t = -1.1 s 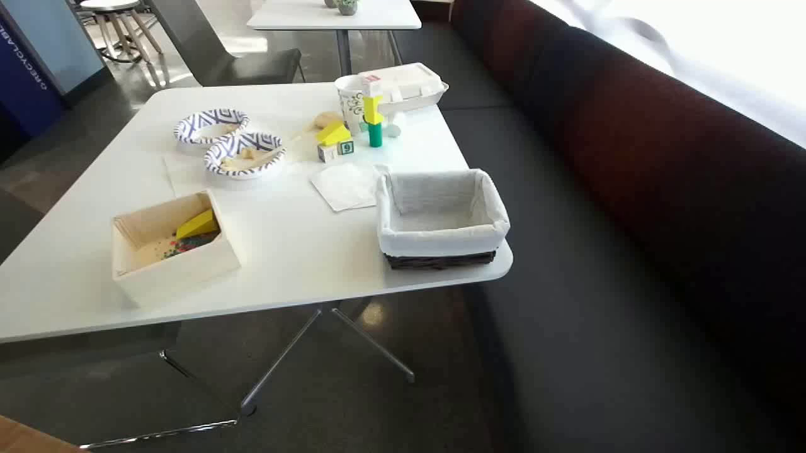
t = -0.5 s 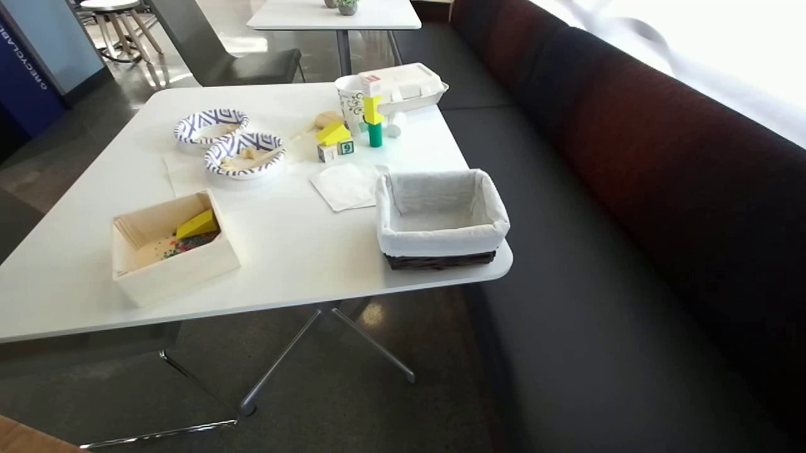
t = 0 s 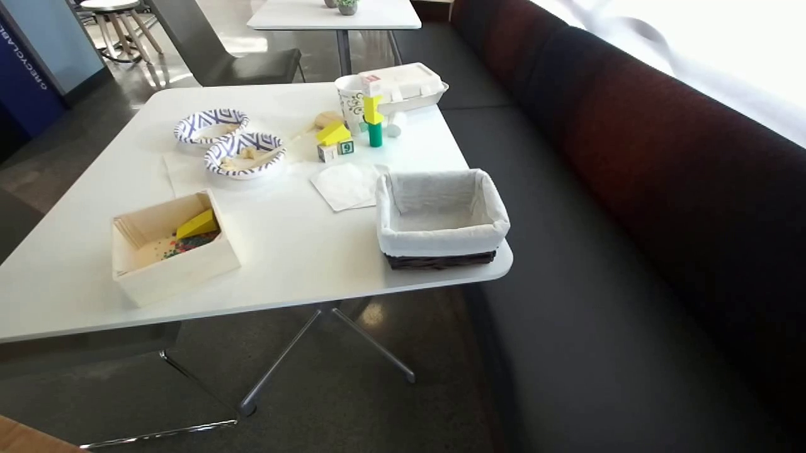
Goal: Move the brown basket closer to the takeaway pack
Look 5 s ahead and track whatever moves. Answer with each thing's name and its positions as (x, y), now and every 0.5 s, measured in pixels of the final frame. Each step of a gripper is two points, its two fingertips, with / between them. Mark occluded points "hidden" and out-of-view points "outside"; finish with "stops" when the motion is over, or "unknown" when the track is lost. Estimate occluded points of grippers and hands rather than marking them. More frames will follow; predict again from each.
brown wicker basket with white liner: (442, 220) (442, 220) (442, 220) (442, 220) (442, 220) (442, 220) (442, 220) (438, 221) (420, 218) (398, 204) (377, 190)
gripper: outside outside (420, 140)/(405, 101) (427, 142)/(412, 102) (431, 206)/(423, 160) (431, 242)/(429, 195) (446, 257)/(445, 222) (439, 256)/(439, 247) (416, 244)/(415, 237) (405, 221)/(404, 214) (387, 214)/(385, 208)

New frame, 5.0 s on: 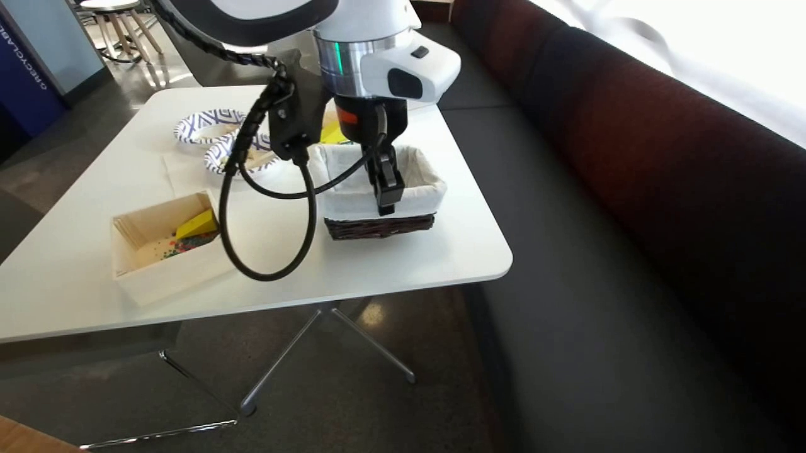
brown wicker basket with white liner: (377, 190) (306, 157) (249, 113) (238, 79) (234, 47) (230, 31) (258, 47) (281, 57) (289, 77) (290, 84) (290, 84)
gripper: (387, 214)/(385, 208) (331, 175)/(326, 170) (282, 125)/(277, 121) (244, 67)/(240, 63) (246, 62)/(243, 58) (248, 50)/(244, 46) (270, 58)/(268, 55) (285, 71)/(284, 68) (291, 92)/(290, 88) (285, 67)/(275, 53) (252, 8)/outside

